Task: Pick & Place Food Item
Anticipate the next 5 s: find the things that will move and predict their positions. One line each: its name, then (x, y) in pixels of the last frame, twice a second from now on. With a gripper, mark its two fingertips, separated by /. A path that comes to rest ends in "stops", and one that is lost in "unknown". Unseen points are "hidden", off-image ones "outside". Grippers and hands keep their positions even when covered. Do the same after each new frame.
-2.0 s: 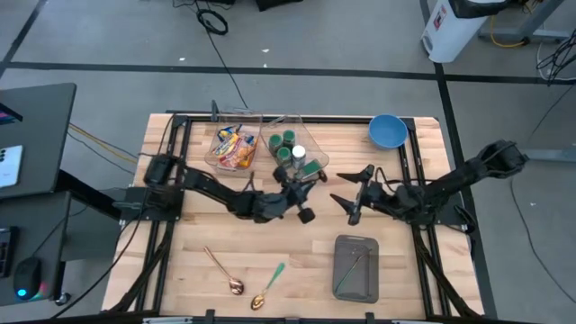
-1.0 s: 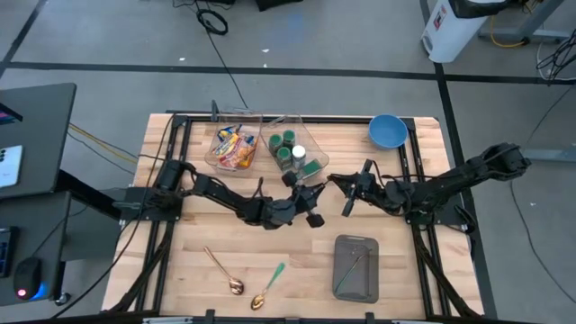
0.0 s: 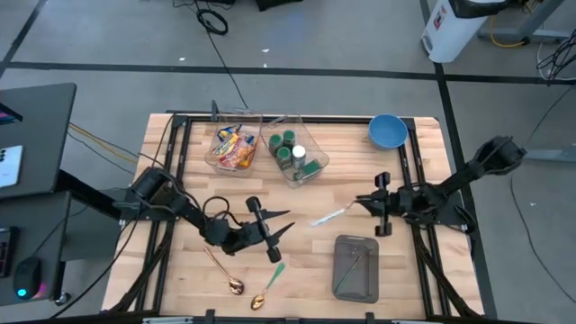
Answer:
pale blue-handled spoon: (337, 212) (344, 231) (351, 249) (352, 255) (352, 271) stops
robot's left gripper: (290, 211)/(295, 222) (288, 215)/(293, 226) (287, 218)/(292, 229) (289, 221)/(293, 232) (289, 221)/(293, 232) (285, 244)/(287, 255) (251, 271)/(248, 283) (233, 270)/(226, 283) (236, 274)/(230, 284) (242, 277)/(236, 289) (240, 263)/(235, 275)
robot's right gripper: (356, 199)/(356, 198) (365, 233)/(364, 233) (363, 240)/(363, 240) (361, 238)/(360, 235) (361, 236)/(359, 220) (370, 220)/(370, 201) (368, 219)/(368, 200) stops

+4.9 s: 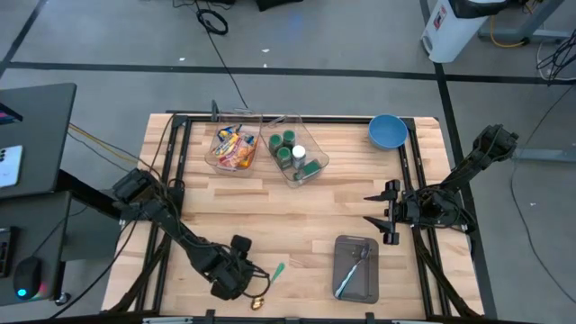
copper spoon: hidden hidden hidden hidden (267, 257) (301, 236) (321, 216) (330, 204) (334, 201) stops
robot's left gripper: (245, 264)/(241, 276) (241, 286)/(233, 300) (246, 280)/(239, 293) (248, 274)/(248, 275) (281, 265)/(281, 265) (310, 244)/(310, 244) (337, 223)/(337, 223) (341, 211)/(341, 211) (345, 208)/(345, 208) (345, 205)/(344, 210) (327, 192)/(325, 204)
robot's right gripper: (364, 217)/(365, 199) (364, 217)/(365, 199) (364, 217)/(365, 199) (362, 218)/(363, 200) (363, 223)/(362, 205) (352, 215)/(353, 197) (353, 220)/(350, 202) (351, 211)/(349, 193) (345, 205)/(344, 196) (345, 203)/(345, 203) (346, 203)/(346, 203)

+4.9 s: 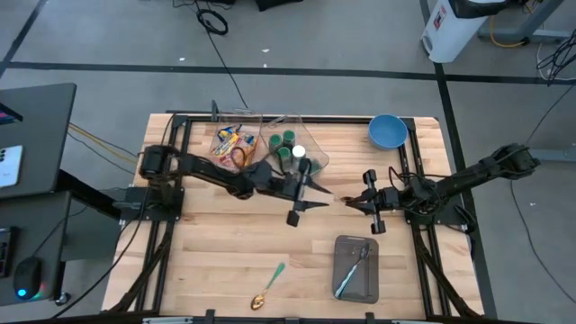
pale blue-handled spoon: (352, 271) (352, 271) (353, 275) (354, 282) (357, 281) (364, 275) (368, 271) stops
copper spoon: (334, 194) (345, 215) (357, 238) (366, 255) (368, 261) (366, 264) (364, 266) stops
gray tray: (356, 269) (356, 269) (356, 274) (358, 280) (361, 279) (367, 272) (371, 268) stops
dark green-handled utensil: (352, 270) (352, 270) (353, 274) (355, 281) (358, 280) (364, 274) (368, 271) stops
robot's left gripper: (333, 194)/(331, 205) (310, 207)/(306, 218) (301, 221)/(297, 232) (301, 219)/(297, 230) (301, 219)/(298, 229) (300, 218)/(298, 228) (300, 220)/(297, 230) (300, 219)/(297, 230) (283, 229)/(281, 240) (262, 266)/(258, 280) (267, 280)/(267, 294)
robot's right gripper: (345, 203)/(345, 203) (354, 211)/(354, 210) (352, 245)/(352, 245) (363, 266)/(363, 266) (354, 279)/(354, 279) (352, 277)/(352, 276) (352, 279)/(348, 272) (352, 282)/(345, 271) (354, 288)/(345, 275) (344, 278)/(338, 264) (337, 266)/(332, 252)

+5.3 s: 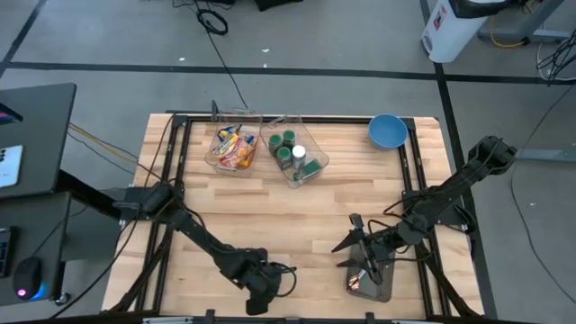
gold spoon with green handle: hidden (261, 251) (257, 239) (257, 239) (265, 245) (267, 249) (281, 240) (290, 235) (291, 237) (292, 236) (296, 231)
robot's left gripper: (267, 278)/(267, 292) (258, 242)/(260, 253) (254, 229)/(257, 238) (253, 233)/(258, 245) (267, 245)/(270, 254) (272, 248)/(272, 249) (289, 233)/(289, 233) (290, 229)/(290, 229) (279, 236)/(281, 246) (278, 240)/(280, 253) (282, 239)/(282, 239)
robot's right gripper: (337, 266)/(332, 252) (335, 262)/(331, 248) (335, 260)/(331, 246) (335, 261)/(331, 247) (335, 262)/(331, 248) (335, 262)/(331, 248) (336, 263)/(332, 250) (329, 240)/(327, 227) (329, 232)/(328, 212) stops

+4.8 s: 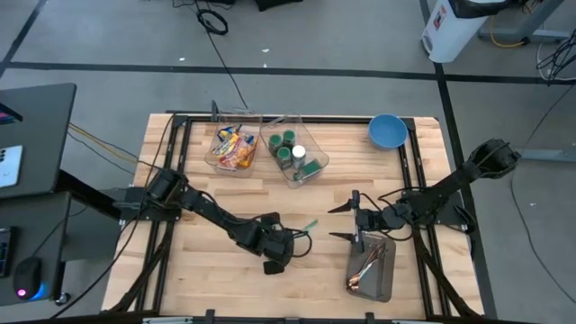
gold spoon with green handle: (295, 235) (296, 226) (311, 220) (324, 222) (337, 224) (346, 225) (351, 227) (355, 230) (359, 242) (354, 240) (347, 234)
robot's left gripper: (280, 241)/(280, 245) (285, 236)/(285, 236) (302, 228)/(302, 229) (333, 233)/(333, 234) (337, 231)/(337, 231) (335, 231)/(335, 235) (314, 225)/(312, 238) stops
robot's right gripper: (329, 233)/(328, 212) (330, 238)/(328, 217) (334, 244)/(328, 222) (338, 243)/(329, 220) (335, 233)/(333, 227) (335, 231)/(334, 230) (335, 232)/(335, 231) (345, 242)/(345, 241) (364, 264)/(364, 264) (363, 263)/(361, 259) (360, 256)/(356, 249)

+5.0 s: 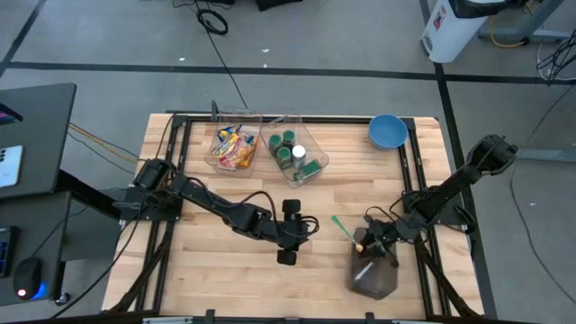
gold spoon with green handle: (347, 234) (359, 237) (370, 249) (388, 250) (382, 254) (377, 253) (373, 248) (366, 245) stops
robot's left gripper: (309, 226)/(308, 240) (309, 224)/(309, 237) (308, 222)/(308, 236) (319, 227)/(318, 241) (318, 228)/(317, 242) (317, 228)/(315, 241) (316, 228)/(315, 241) (315, 226)/(314, 240) (319, 216)/(319, 229) (334, 215)/(335, 227) (340, 214)/(341, 226)
robot's right gripper: (360, 256)/(356, 249) (356, 254)/(356, 253) (354, 261)/(354, 260) (381, 277)/(380, 276) (374, 273)/(374, 272) (374, 277)/(371, 272) (374, 278)/(369, 270) (372, 273)/(365, 261) stops

